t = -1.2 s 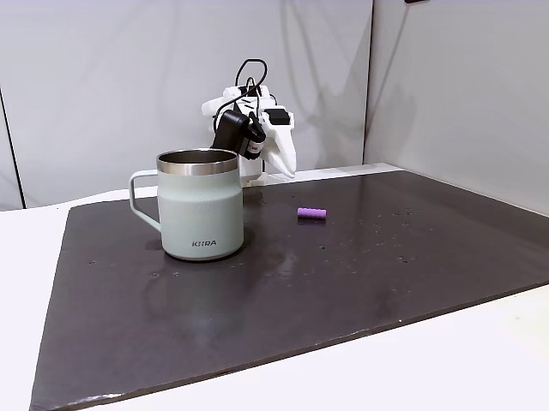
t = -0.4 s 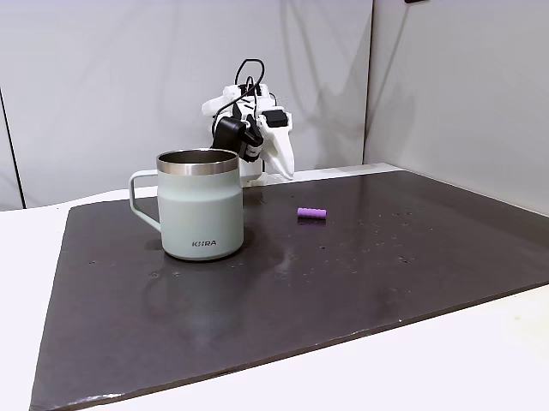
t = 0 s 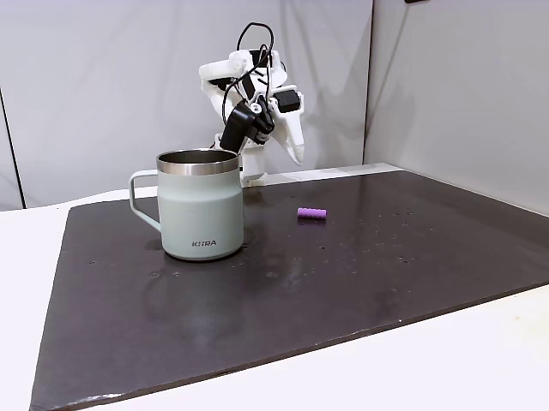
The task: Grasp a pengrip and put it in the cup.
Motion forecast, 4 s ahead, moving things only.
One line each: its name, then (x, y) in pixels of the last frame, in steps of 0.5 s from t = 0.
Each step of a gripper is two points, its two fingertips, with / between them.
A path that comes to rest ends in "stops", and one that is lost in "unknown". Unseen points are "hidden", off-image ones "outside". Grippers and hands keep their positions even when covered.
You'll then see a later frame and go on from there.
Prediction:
purple pen grip: (312, 213) (312, 213) (312, 213) (313, 213) (313, 211) (302, 188) (259, 131) (213, 99) (198, 104)
white robot gripper: (301, 164)/(298, 164) (306, 179)/(302, 174) (310, 194)/(305, 184) (312, 204)/(307, 194) (312, 211)/(309, 205) (299, 192)/(298, 188) (256, 134)/(256, 132) (208, 101)/(209, 101) (194, 107)/(196, 106)

